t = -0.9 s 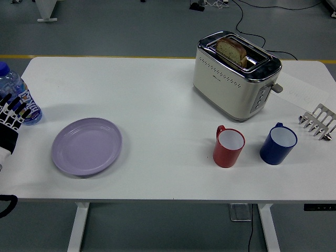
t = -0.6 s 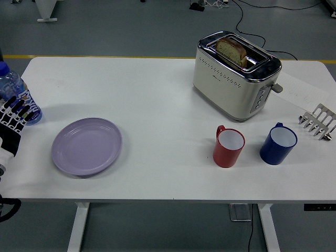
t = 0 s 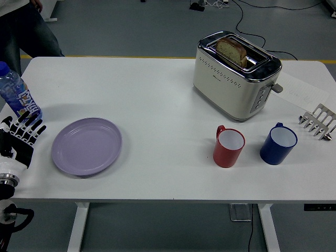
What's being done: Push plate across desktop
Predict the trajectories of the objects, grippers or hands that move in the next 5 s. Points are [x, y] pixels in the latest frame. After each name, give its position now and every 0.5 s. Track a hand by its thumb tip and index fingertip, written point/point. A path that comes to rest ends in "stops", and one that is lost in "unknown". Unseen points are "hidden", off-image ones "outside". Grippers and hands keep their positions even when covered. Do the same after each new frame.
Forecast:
purple plate: [87, 146] [87, 146] [89, 148] [96, 150] [104, 153] [112, 155] [119, 158] [125, 161] [133, 165] [141, 167] [144, 167]
black and white robot hand: [10, 118]/[28, 112] [17, 121]/[36, 116] [28, 122]/[46, 117] [38, 121]/[56, 116] [49, 121]/[66, 116] [59, 122]/[76, 117] [67, 122]/[84, 118] [75, 123]/[92, 119] [85, 125]/[102, 122] [94, 125]/[111, 122] [95, 119]/[112, 116]

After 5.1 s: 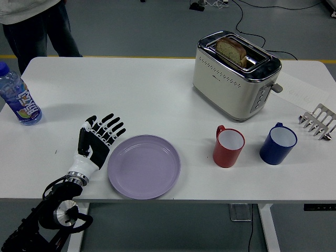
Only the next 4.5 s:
black and white robot hand: [94, 118]/[112, 115] [62, 103]/[80, 99] [20, 90]/[30, 86] outside [0, 98]/[1, 95] [0, 101]/[8, 99] [0, 104]/[18, 103] stops

